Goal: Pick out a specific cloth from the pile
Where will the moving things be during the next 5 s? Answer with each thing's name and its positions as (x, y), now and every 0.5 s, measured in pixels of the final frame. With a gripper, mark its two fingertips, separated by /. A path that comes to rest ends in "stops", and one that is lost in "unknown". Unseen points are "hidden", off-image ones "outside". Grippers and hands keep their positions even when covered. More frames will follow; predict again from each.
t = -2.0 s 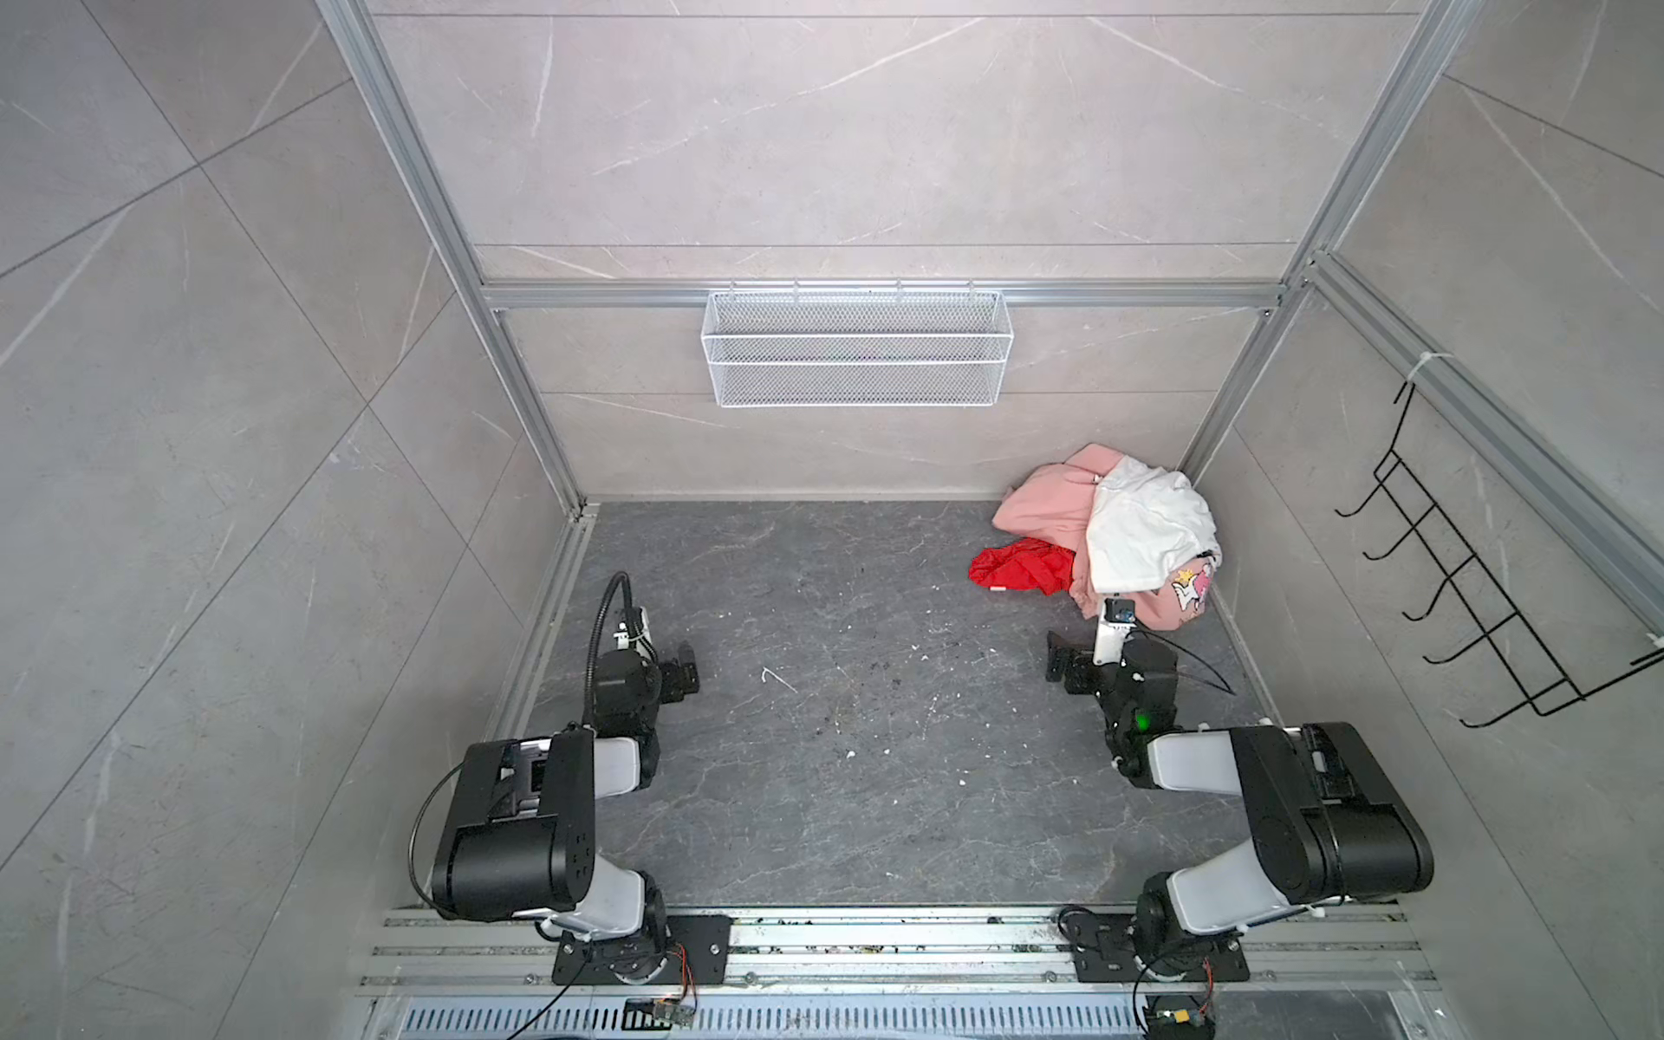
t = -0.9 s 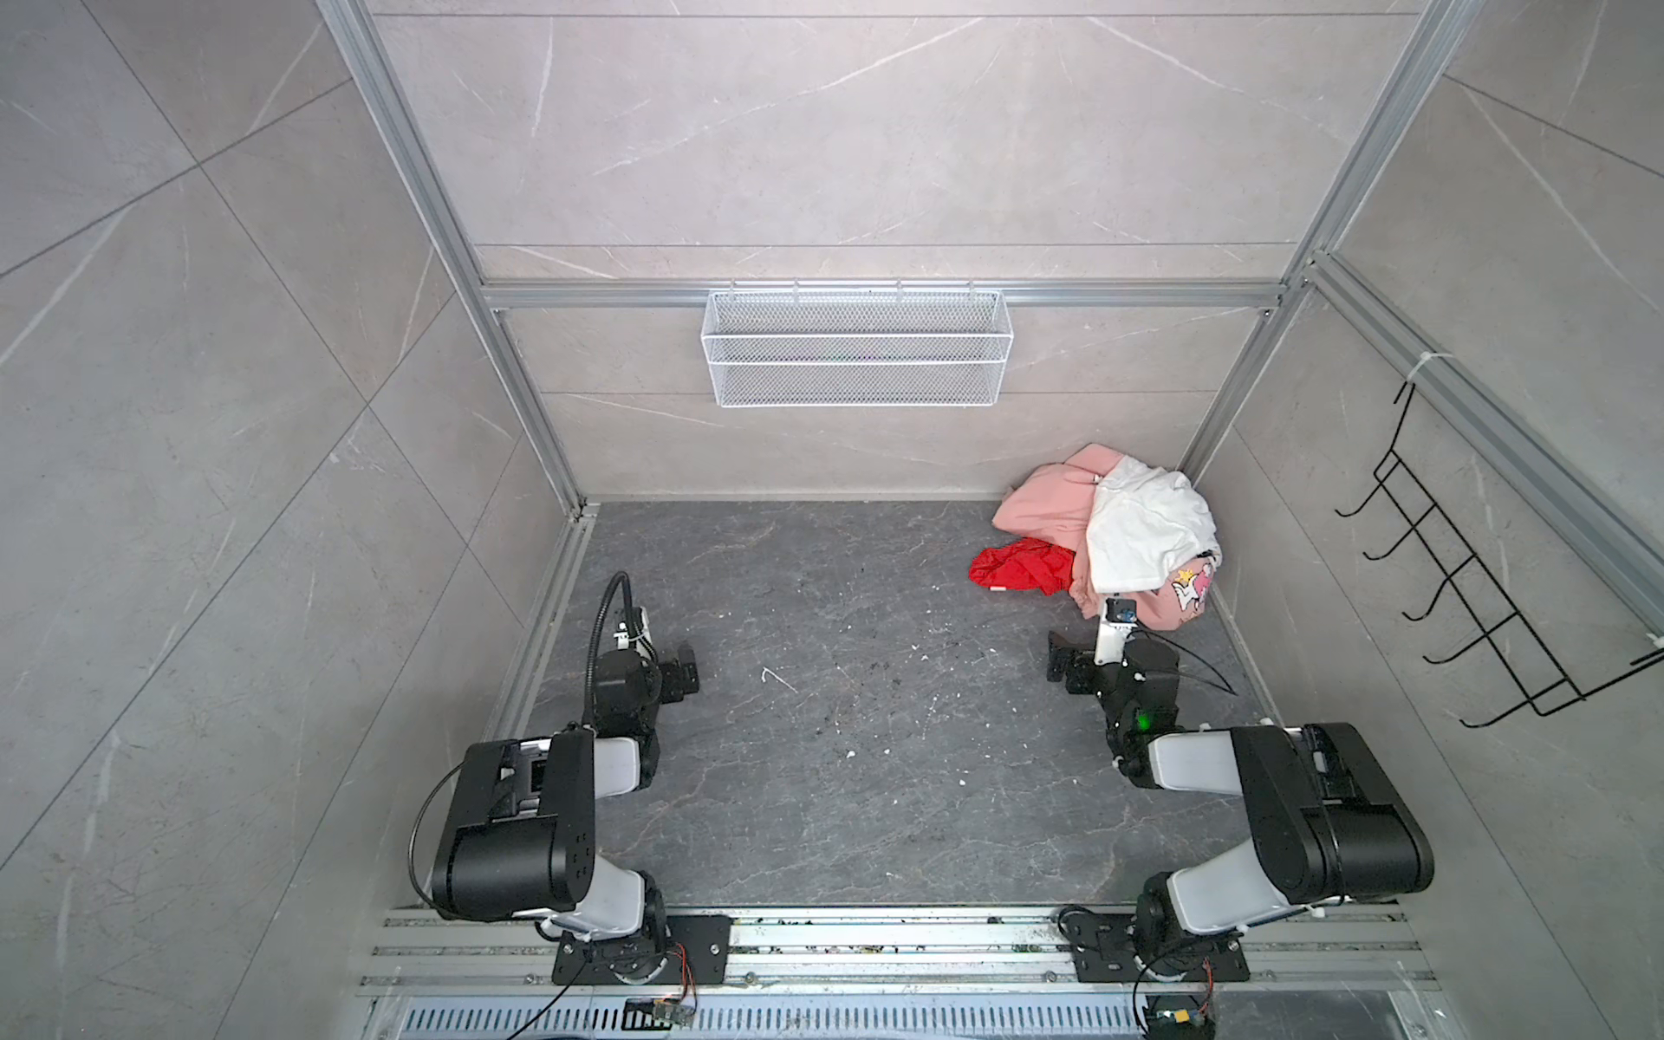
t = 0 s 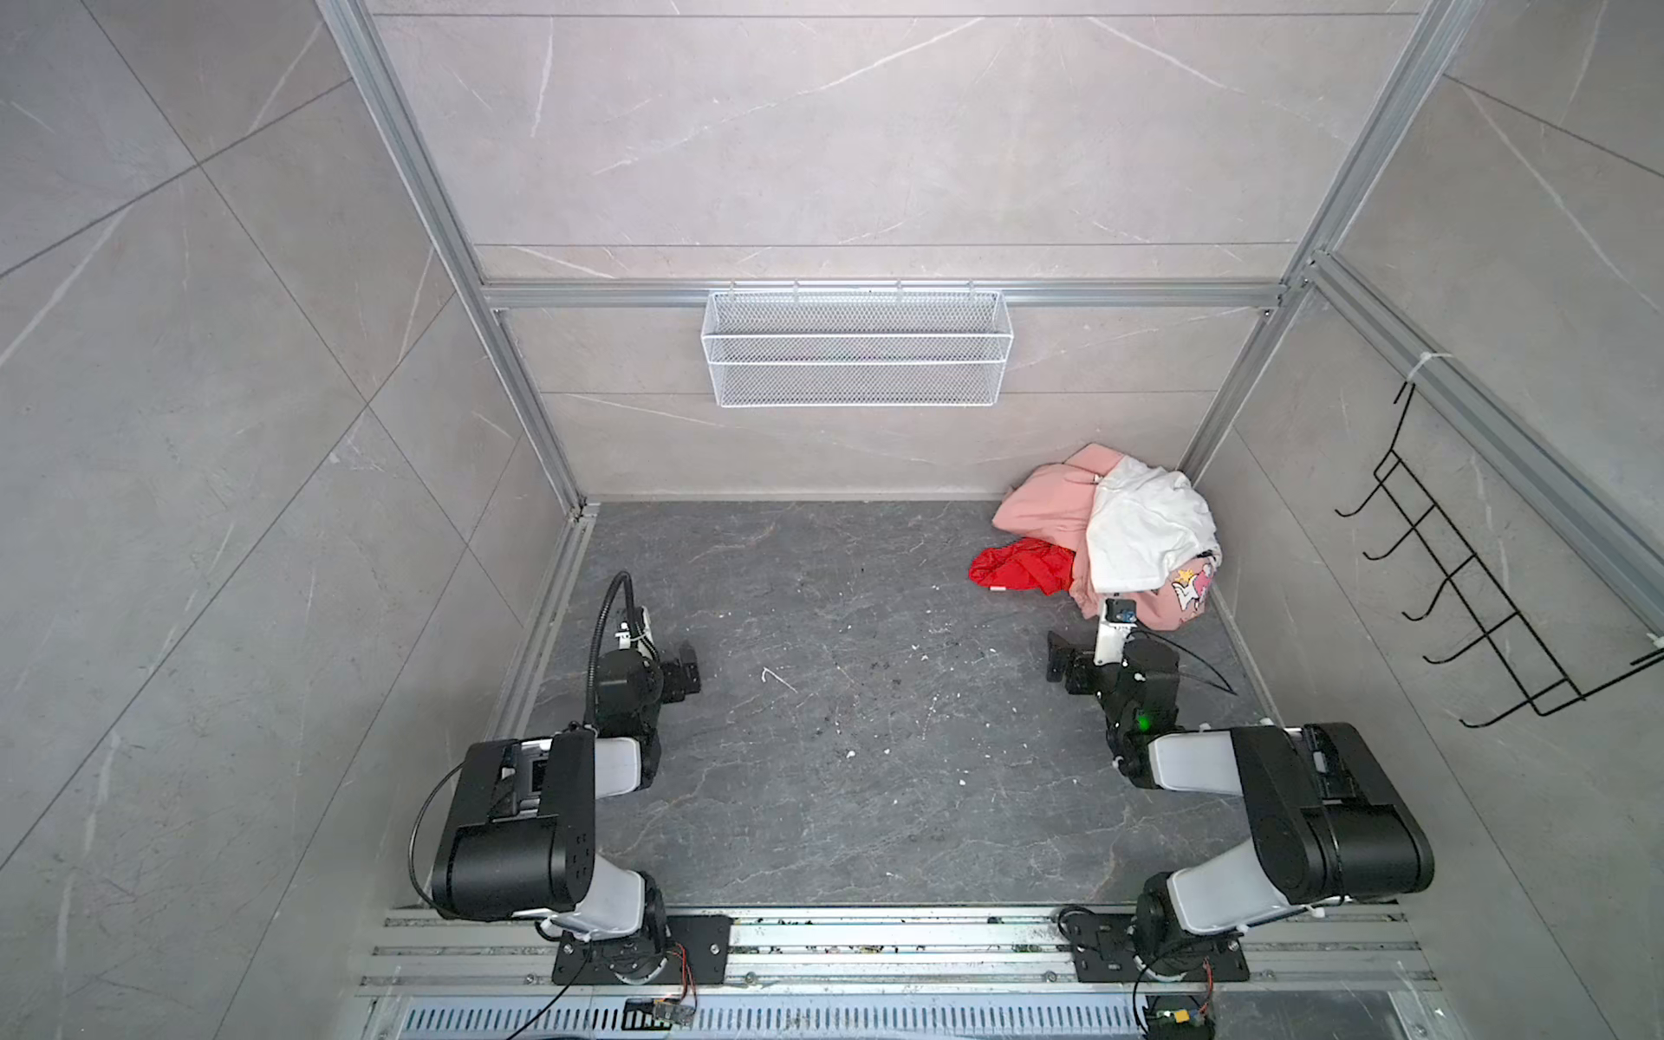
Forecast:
robot's left gripper: (626, 654)/(688, 646) (610, 627)/(676, 613) (641, 612)/(703, 592) (733, 603)/(788, 593) (768, 600)/(817, 589) (778, 595)/(825, 584) (780, 597)/(827, 586) (781, 600)/(827, 588) (782, 599)/(829, 587) (787, 598)/(833, 586) (805, 603)/(853, 594)
robot's right gripper: (1050, 636)/(1110, 636) (1061, 601)/(1124, 604) (1049, 568)/(1110, 581) (998, 556)/(1057, 559) (978, 548)/(1017, 547) (976, 536)/(997, 535) (980, 550)/(1000, 549) (979, 556)/(998, 555) (991, 554)/(993, 555) (991, 555)/(994, 555) (999, 537)/(1002, 537)

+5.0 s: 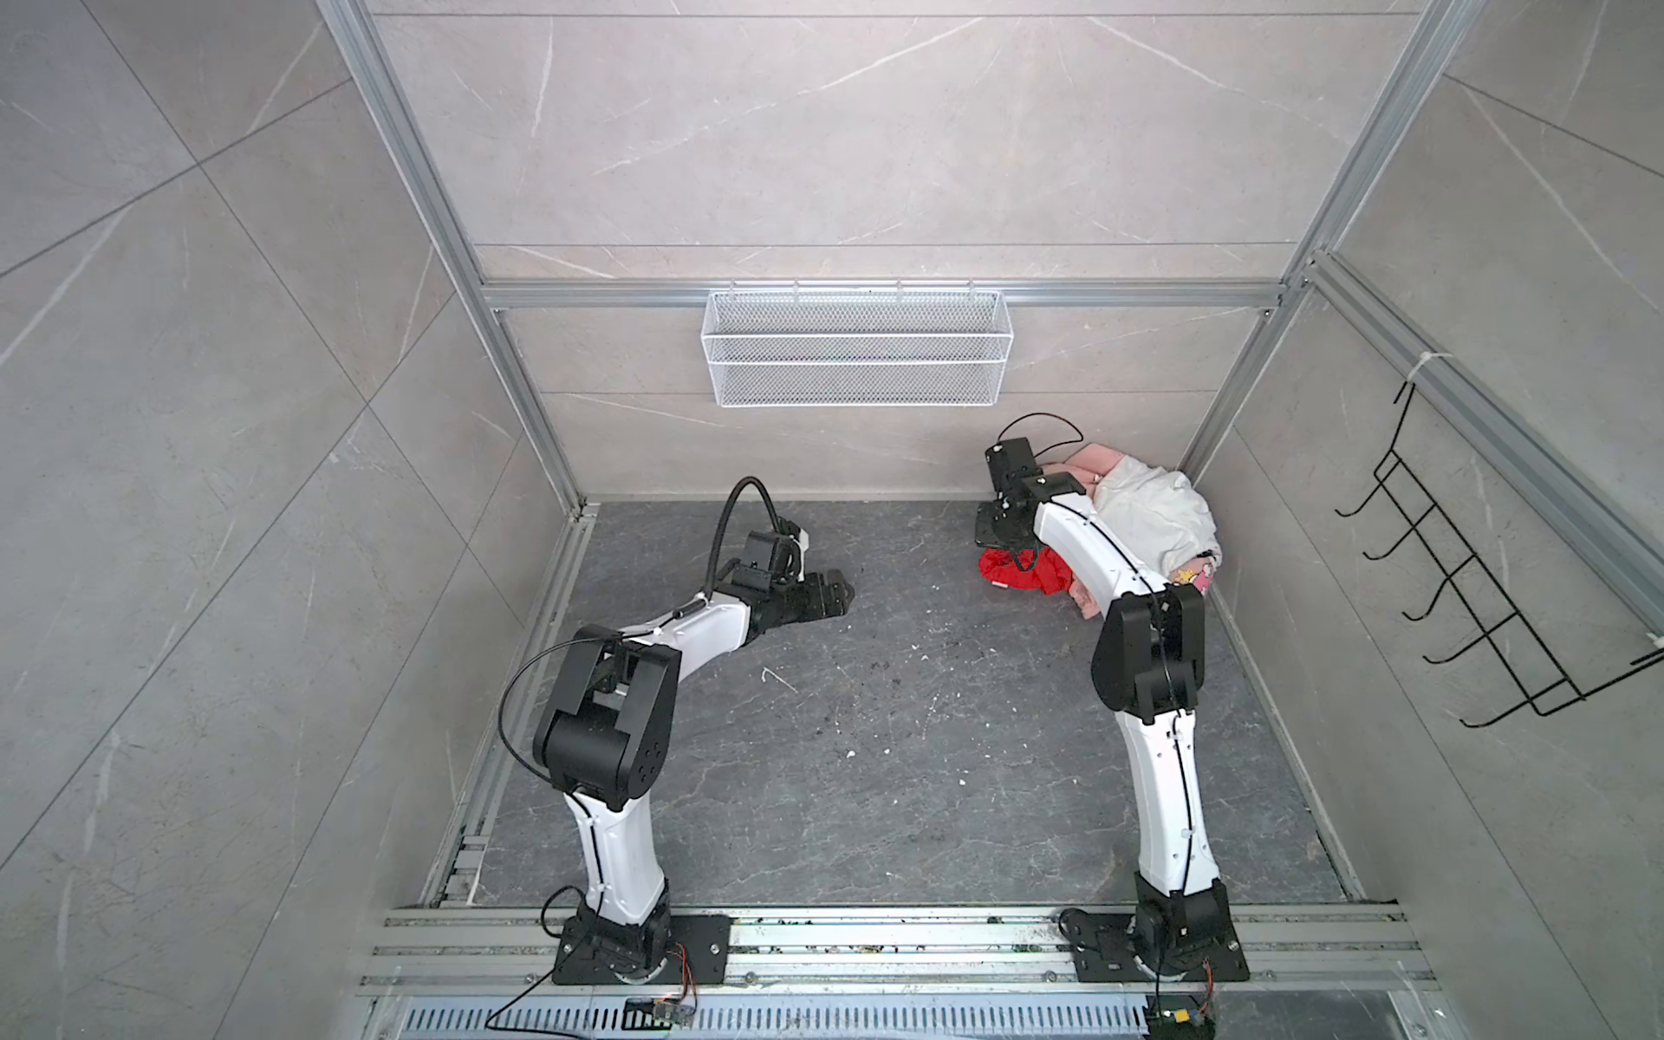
red cloth: (1037, 567) (1045, 562) (1054, 557) (1062, 554) (1068, 552) (1072, 549) (1072, 547) (1071, 544) (1071, 540) (1068, 536) (1055, 526)
robot's left gripper: (805, 603)/(852, 594) (816, 606)/(863, 598) (821, 608)/(868, 601) (821, 608)/(868, 601) (821, 608)/(868, 601) (822, 607)/(870, 600) (827, 603)/(874, 596) (837, 599)/(884, 594) (867, 595)/(913, 599) (889, 601)/(935, 609) (907, 595)/(952, 606)
robot's right gripper: (999, 537)/(1001, 538) (1017, 519)/(1020, 519) (1031, 496)/(1034, 497) (1046, 484)/(1049, 485) (1067, 464)/(1070, 465) (1075, 449)/(1078, 449) (1079, 435)/(1082, 436) (1088, 411)/(1091, 411) (1085, 399)/(1088, 399) (1098, 382)/(1101, 383) (1117, 346)/(1120, 347)

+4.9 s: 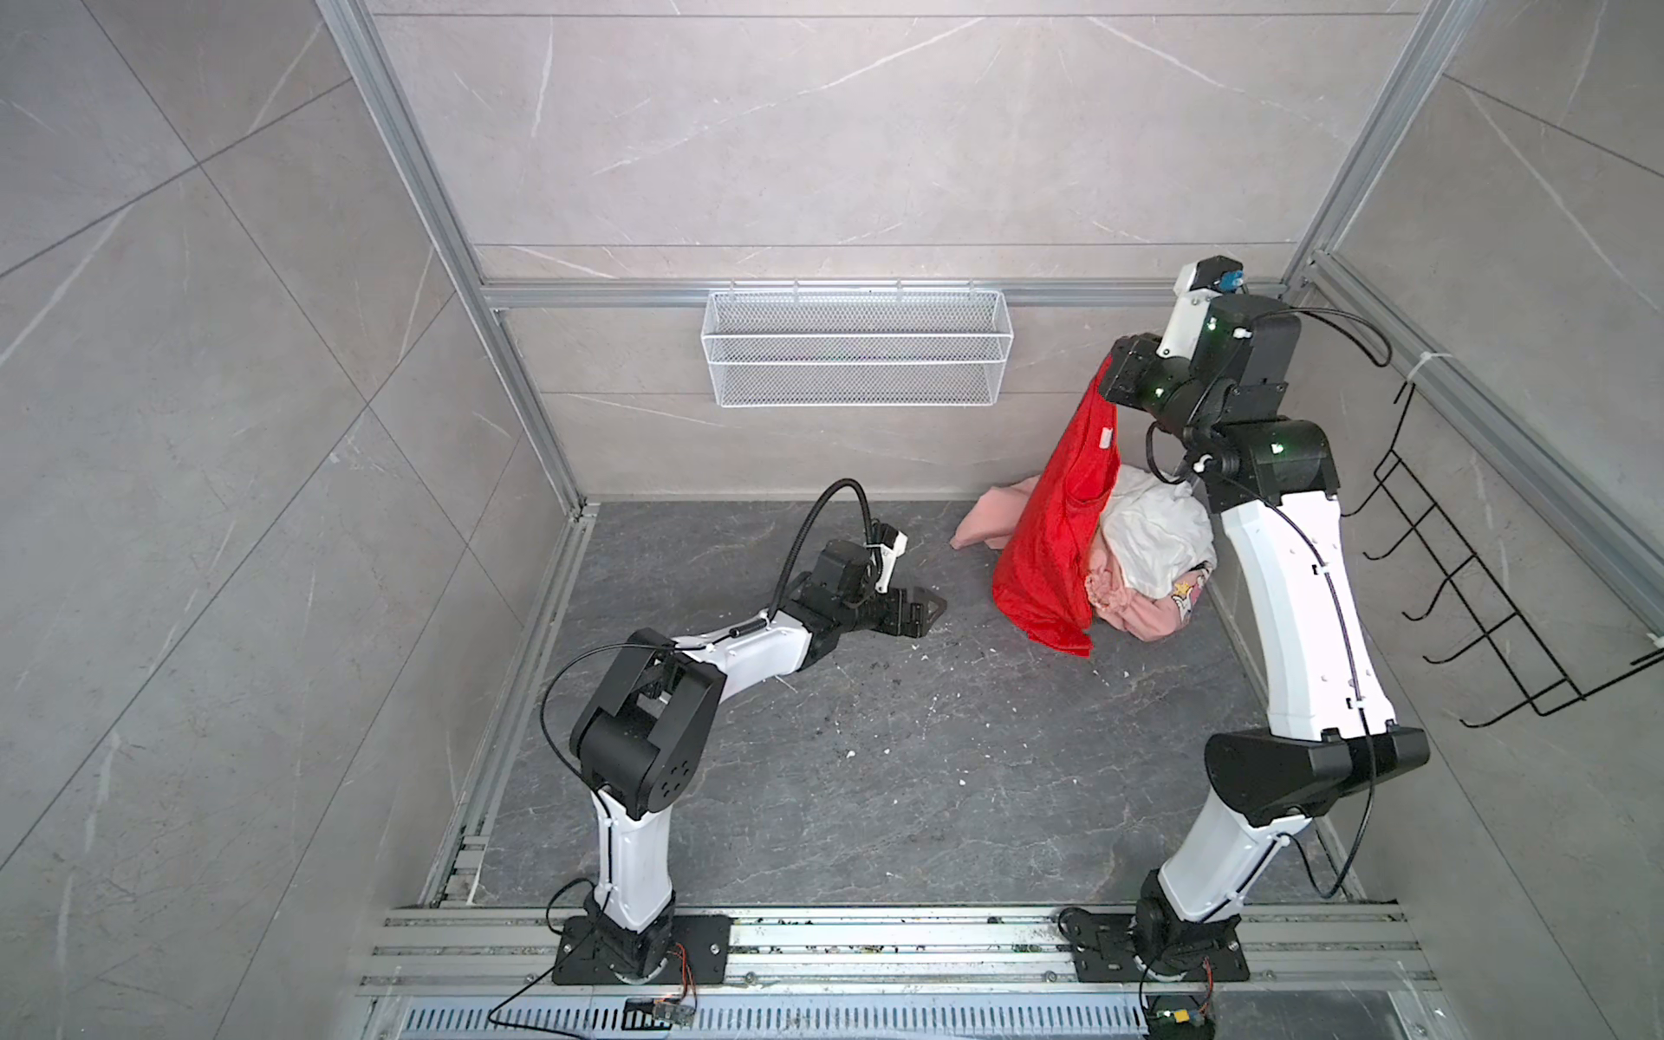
robot's left gripper: (901, 598)/(946, 608) (982, 564)/(1021, 587) (1011, 560)/(1041, 580) (1031, 566)/(1043, 574) (1039, 569)/(1040, 569) (1042, 554)/(1043, 555) (1047, 555)/(1048, 556) (1047, 547)/(1048, 547) (1052, 529)/(1053, 530) (1049, 520)/(1050, 521) (1036, 511)/(1037, 512)
robot's right gripper: (1116, 346)/(1119, 347) (1102, 377)/(1105, 378) (1103, 383)/(1107, 384) (1103, 386)/(1107, 387) (1106, 382)/(1109, 383) (1114, 366)/(1117, 367) (1116, 361)/(1120, 362) (1128, 349)/(1131, 350) (1151, 315)/(1154, 316) (1137, 304)/(1140, 305) (1129, 289)/(1132, 290)

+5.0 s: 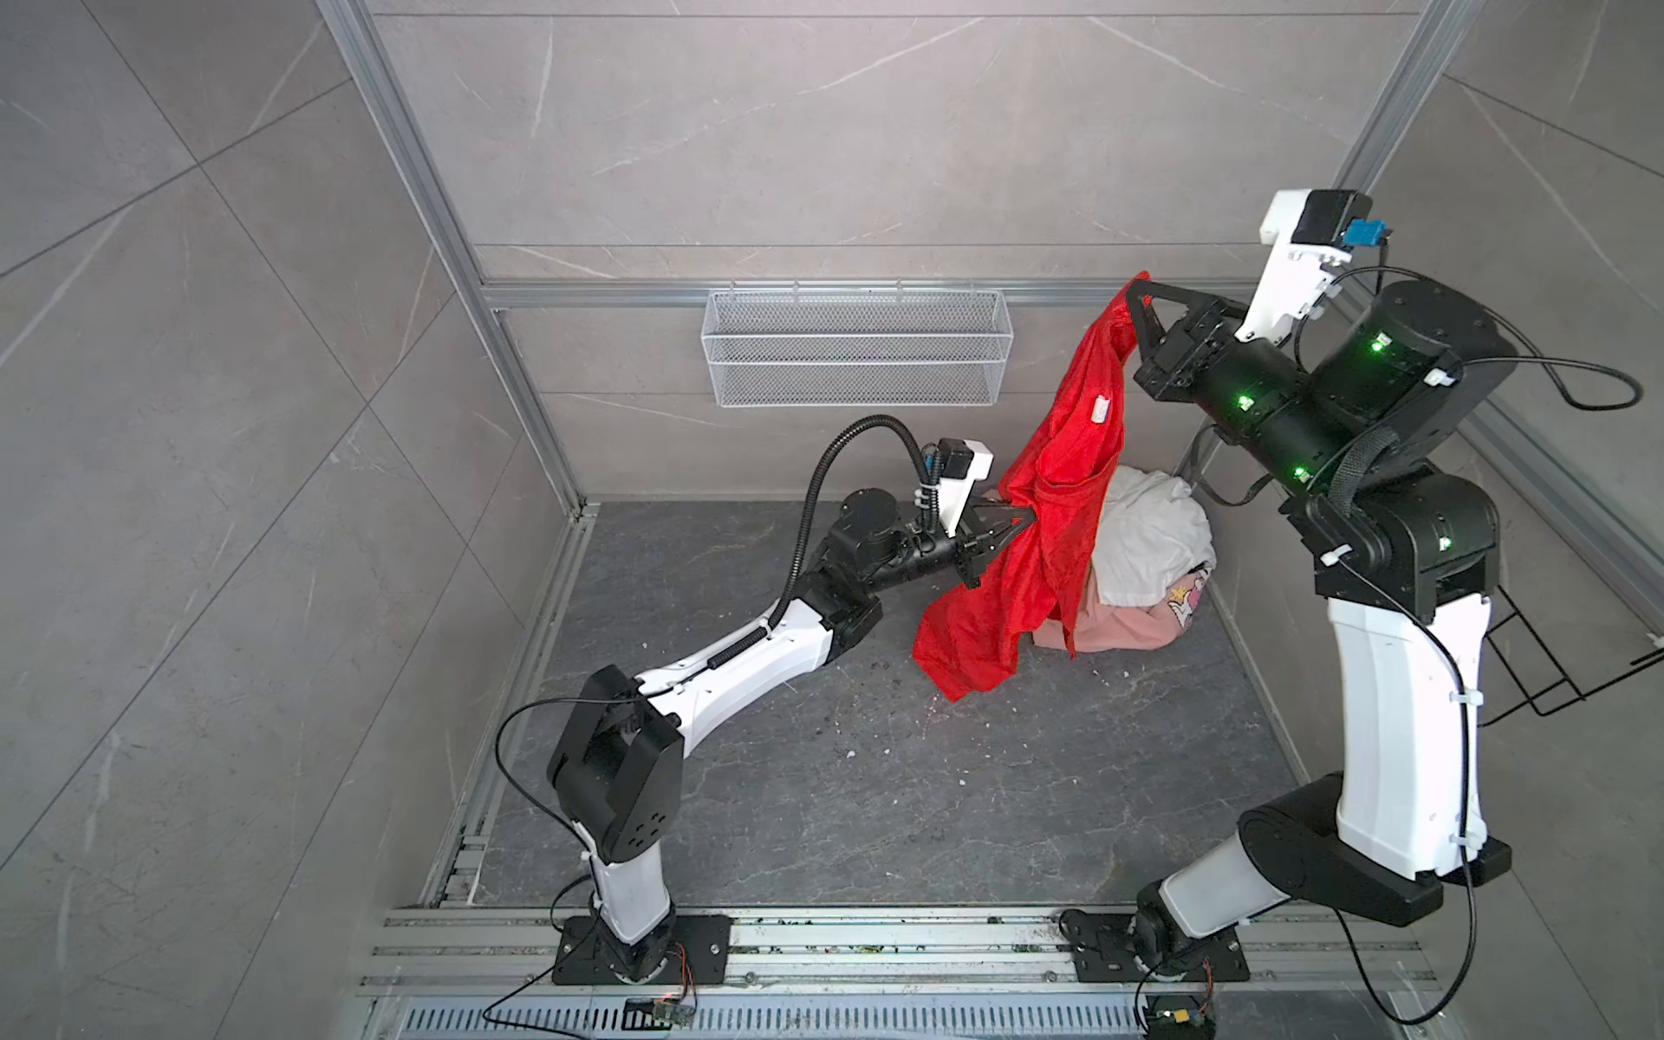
red cloth: (1043, 512) (994, 533) (926, 575) (861, 627) (855, 658) (852, 683) (850, 713) (848, 726) (843, 732) (842, 739) (842, 745)
robot's left gripper: (1036, 511)/(1037, 512) (994, 527)/(995, 528) (936, 555)/(937, 557) (889, 587)/(890, 588) (862, 630)/(863, 631) (840, 659)/(842, 660) (823, 686)/(824, 687) (802, 698)/(803, 699) (784, 713)/(786, 714) (773, 727)/(775, 727) (768, 748)/(769, 748)
robot's right gripper: (1129, 289)/(1132, 290) (1051, 311)/(1053, 312) (891, 374)/(894, 373) (794, 442)/(798, 441) (778, 514)/(781, 513) (824, 551)/(827, 550) (846, 598)/(849, 597) (860, 624)/(863, 623) (879, 651)/(882, 651) (895, 687)/(898, 686) (915, 736)/(918, 736)

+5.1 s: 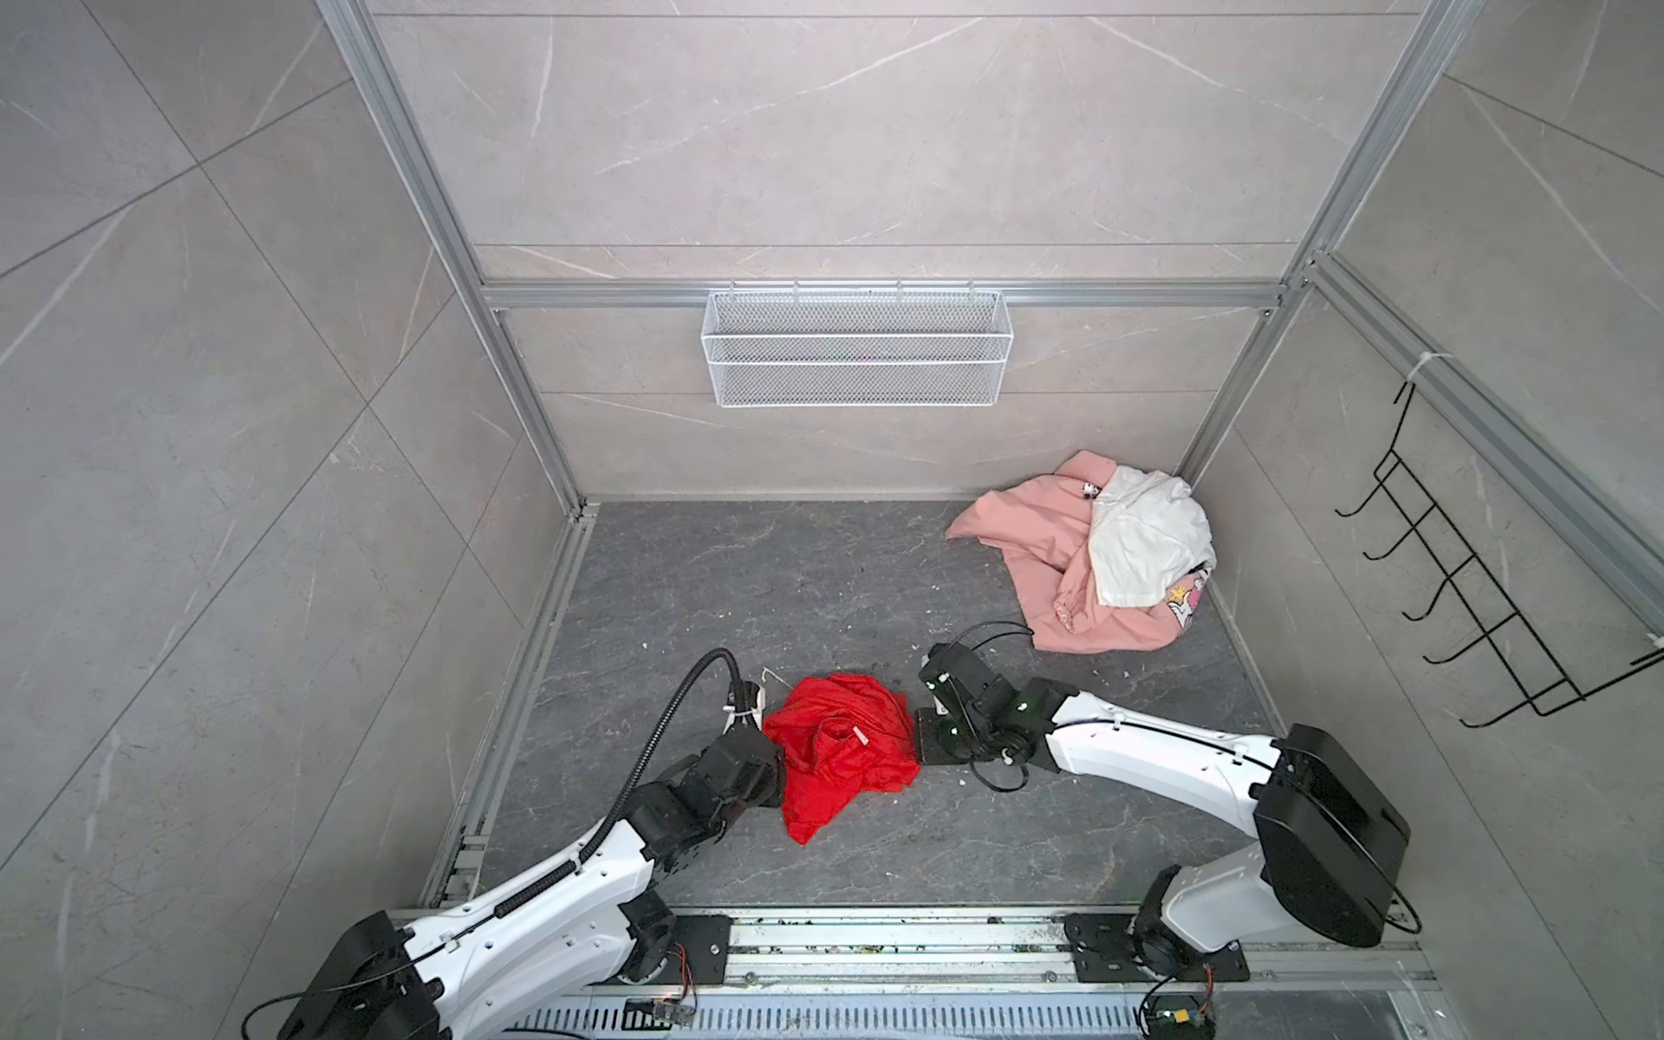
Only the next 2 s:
robot's left gripper: (768, 749)/(769, 749) (760, 747)/(773, 747) (724, 711)/(778, 710) (667, 692)/(736, 681) (607, 695)/(672, 684)
robot's right gripper: (918, 743)/(921, 742) (923, 748)/(930, 748) (918, 703)/(947, 700) (992, 660)/(1031, 650) (1030, 660)/(1093, 653)

